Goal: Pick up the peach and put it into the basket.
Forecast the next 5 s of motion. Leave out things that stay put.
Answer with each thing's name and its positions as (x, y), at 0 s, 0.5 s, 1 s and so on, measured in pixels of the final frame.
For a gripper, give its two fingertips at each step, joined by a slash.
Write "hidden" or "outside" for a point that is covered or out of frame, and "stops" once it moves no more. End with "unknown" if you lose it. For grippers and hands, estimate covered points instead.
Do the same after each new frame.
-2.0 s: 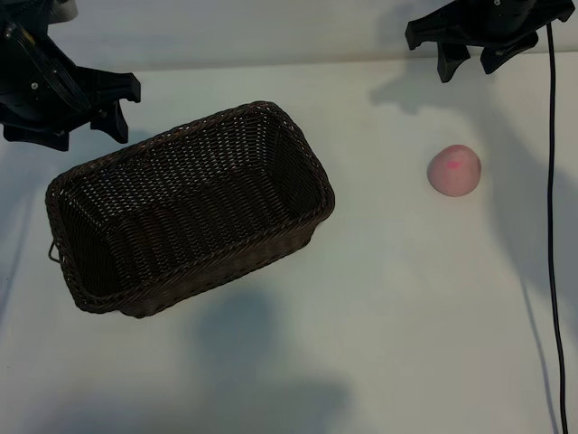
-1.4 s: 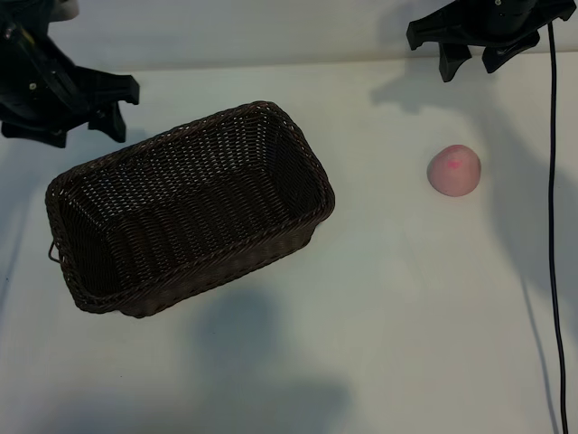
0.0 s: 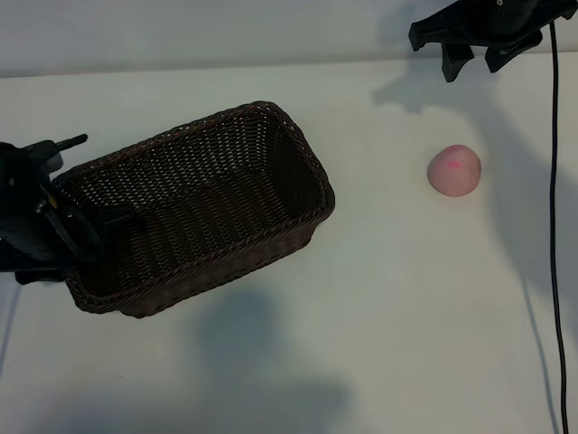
dark brown wicker basket: (189, 208) (193, 204) (207, 186) (229, 158) (250, 133) (275, 137) (277, 155) stops
robot's left gripper: (67, 274)/(110, 258) (87, 263)/(97, 258) (82, 232)/(89, 228) (110, 183)/(117, 180) (139, 155)/(145, 153) (178, 157)/(184, 155) (181, 169)/(187, 167) (170, 164)/(202, 152) (113, 121)/(153, 110) (62, 124)/(109, 116) (60, 129)/(107, 122)

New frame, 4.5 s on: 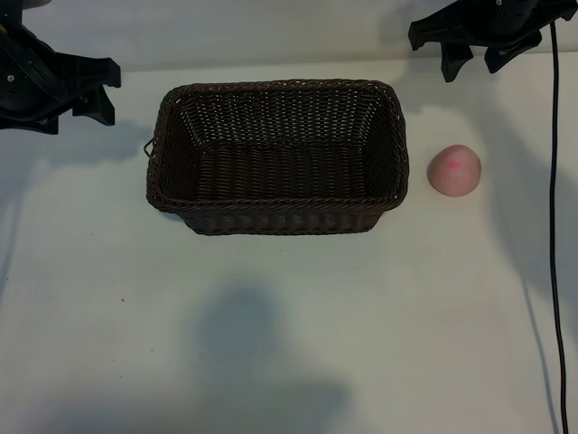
pink peach: (454, 170) (454, 170) (454, 170) (454, 170) (456, 160) (461, 134) (459, 100) (358, 118) (325, 154) (323, 169) (320, 172)
robot's left gripper: (62, 123)/(109, 116) (60, 129)/(107, 122) (72, 128)/(118, 116) stops
robot's right gripper: (448, 75)/(487, 67) (449, 74)/(488, 67) (455, 79)/(494, 71) (457, 152)/(493, 147) (452, 171)/(458, 170) (468, 125)/(470, 125) (472, 94)/(475, 94) (356, 112)/(359, 111) (326, 151)/(329, 151) (312, 150)/(335, 142) (322, 88)/(362, 72)

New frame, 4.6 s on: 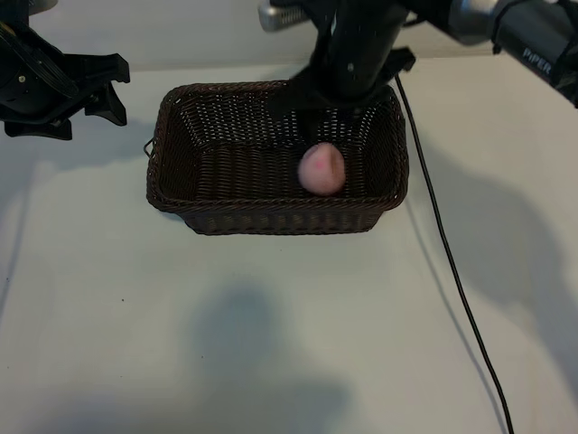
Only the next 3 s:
robot's right gripper: (304, 135)/(339, 122) (353, 65)/(393, 51) (405, 59)/(443, 50) (410, 59)/(447, 49) (405, 77)/(442, 67) stops

